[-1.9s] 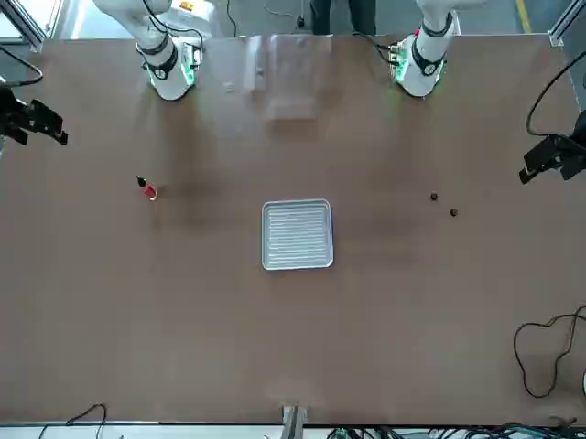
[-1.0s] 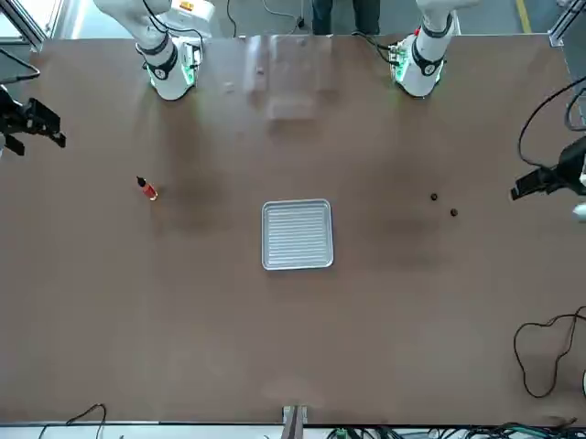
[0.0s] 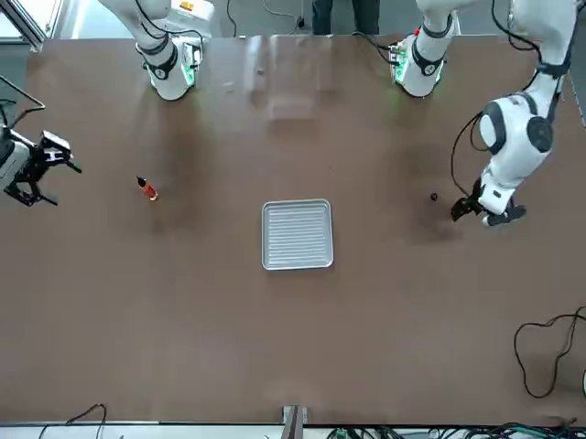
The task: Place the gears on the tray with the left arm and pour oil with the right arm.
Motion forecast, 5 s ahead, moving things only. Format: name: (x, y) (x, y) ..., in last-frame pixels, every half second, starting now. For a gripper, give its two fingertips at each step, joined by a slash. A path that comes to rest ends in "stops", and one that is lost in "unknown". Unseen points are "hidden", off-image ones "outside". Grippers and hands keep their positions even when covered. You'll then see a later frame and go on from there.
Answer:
small black gear: hidden hidden (454, 212) (454, 212) (460, 213) (428, 230) (357, 227) (312, 228) (299, 233) stops
left gripper: (82, 172)/(57, 204) (93, 177)/(78, 213) (107, 182)/(96, 218) (122, 176)/(116, 209) (127, 172)/(123, 204) (138, 170)/(136, 201) (142, 169)/(139, 201) (146, 170)/(144, 200) (149, 174)/(147, 205) (151, 179)/(149, 208) (152, 181)/(149, 209)
right gripper: (451, 212)/(455, 221) (446, 214)/(449, 225) (445, 210)/(448, 221) (453, 206)/(455, 218) (458, 208)/(460, 220) (425, 227)/(428, 239) (354, 223)/(359, 233) (310, 225)/(316, 235) (295, 229)/(301, 238) (292, 234)/(298, 244) (321, 237)/(325, 247)

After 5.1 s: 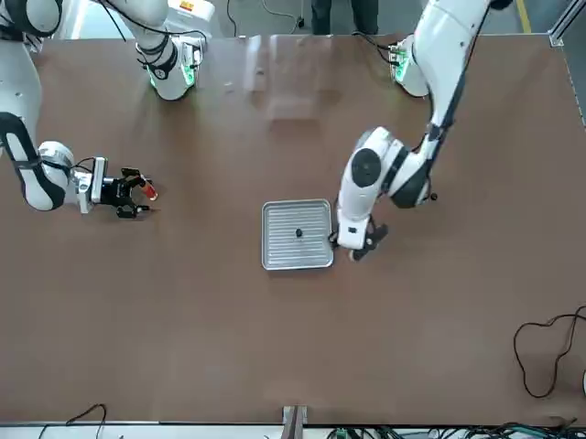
small black gear: (434, 197) hidden hidden (434, 197) (434, 197) (435, 195) (418, 214) (359, 224) (309, 224) (286, 226) (279, 222)
red oil bottle with black cap: (147, 188) (147, 188) (147, 188) (147, 188) (147, 188) (147, 188) (148, 189) (150, 190) (154, 192) (161, 195) (168, 198)
left gripper: (152, 181)/(149, 209) (153, 184)/(151, 209) (157, 186)/(155, 207) (157, 186)/(156, 205) (157, 187)/(157, 202) (157, 187)/(157, 200) (157, 187)/(157, 200) (159, 187)/(160, 200) (163, 188)/(163, 200) (170, 191)/(169, 204) (176, 193)/(176, 207)
right gripper: (330, 238)/(334, 247) (396, 220)/(400, 230) (426, 198)/(428, 207) (422, 188)/(426, 197) (431, 190)/(434, 199) (432, 190)/(436, 199) (416, 209)/(420, 220) (356, 219)/(361, 230) (307, 221)/(312, 229) (283, 223)/(287, 230) (277, 222)/(281, 230)

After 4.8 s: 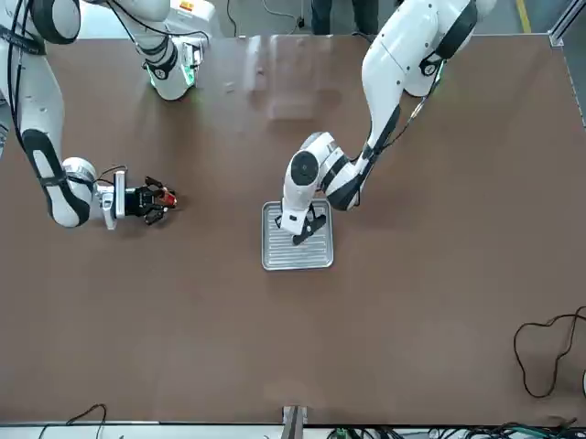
red oil bottle with black cap: (167, 198) (169, 199) (178, 202) (204, 204) (229, 205) (247, 201) (271, 193) (285, 186) (296, 181) stops
left gripper: (175, 193)/(175, 207) (177, 194)/(177, 208) (185, 197)/(185, 210) (212, 199)/(211, 212) (238, 199)/(237, 213) (255, 196)/(254, 209) (279, 187)/(277, 200) (293, 178)/(290, 191) (303, 169)/(300, 183) (306, 164)/(303, 174) (306, 162)/(304, 170)
right gripper: (277, 219)/(280, 227) (277, 226)/(282, 235) (336, 249)/(342, 257) (425, 225)/(430, 234) (480, 192)/(483, 201) (488, 160)/(490, 170) (477, 154)/(479, 164) (477, 171)/(478, 181) (476, 176)/(477, 185) stops

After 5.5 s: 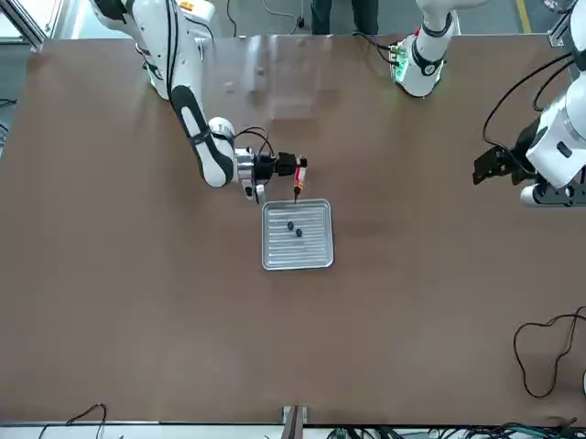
red oil bottle with black cap: (299, 180) (301, 181) (303, 184) (302, 187) (289, 195) (277, 199) (272, 199) (262, 201) (246, 209) (230, 213) (206, 211)
left gripper: (307, 162)/(305, 167) (309, 165)/(308, 169) (311, 168)/(311, 173) (310, 172)/(310, 177) (295, 178)/(295, 183) (284, 182)/(283, 188) (280, 183)/(278, 192) (271, 190)/(267, 201) (255, 204)/(252, 218) (239, 209)/(235, 223) (216, 207)/(212, 221)

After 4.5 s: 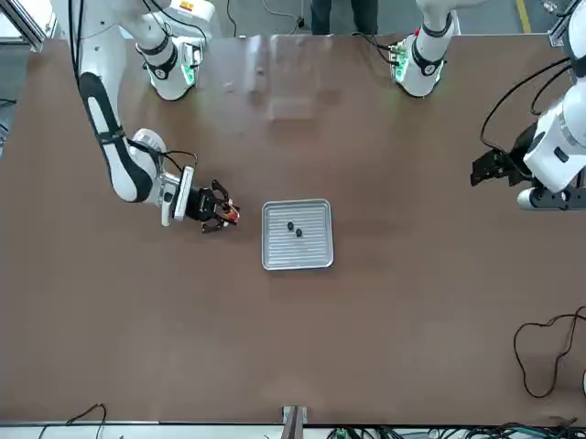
red oil bottle with black cap: (230, 213) (206, 211) (185, 205) (170, 195) (160, 189) (158, 186) (155, 186) (152, 190) stops
left gripper: (239, 209)/(235, 223) (216, 207)/(212, 221) (195, 202)/(192, 215) (178, 192)/(176, 205) (168, 186)/(166, 198) (167, 183)/(164, 196) (164, 183)/(161, 195) (161, 186)/(158, 199) (157, 190)/(156, 203) stops
right gripper: (471, 177)/(472, 186) (465, 179)/(467, 188) (462, 180)/(463, 189) (462, 180)/(463, 189) (462, 180)/(464, 189) (470, 182)/(472, 191) (484, 184)/(486, 194) (493, 185)/(495, 195) (502, 186)/(504, 196) stops

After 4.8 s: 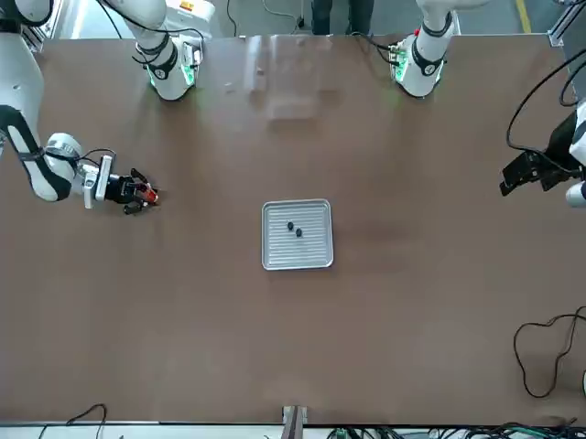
left gripper: (158, 190)/(157, 204) (158, 188)/(156, 206) (158, 186)/(155, 209) (157, 184)/(155, 211) (156, 182)/(153, 212) (155, 179)/(151, 211) (153, 177)/(148, 209) (149, 175)/(143, 207) (145, 172)/(140, 204) (143, 166)/(138, 201) (142, 164)/(138, 200)
right gripper: (500, 185)/(504, 196) (498, 183)/(501, 193) (496, 180)/(499, 191) (494, 178)/(496, 188) stops

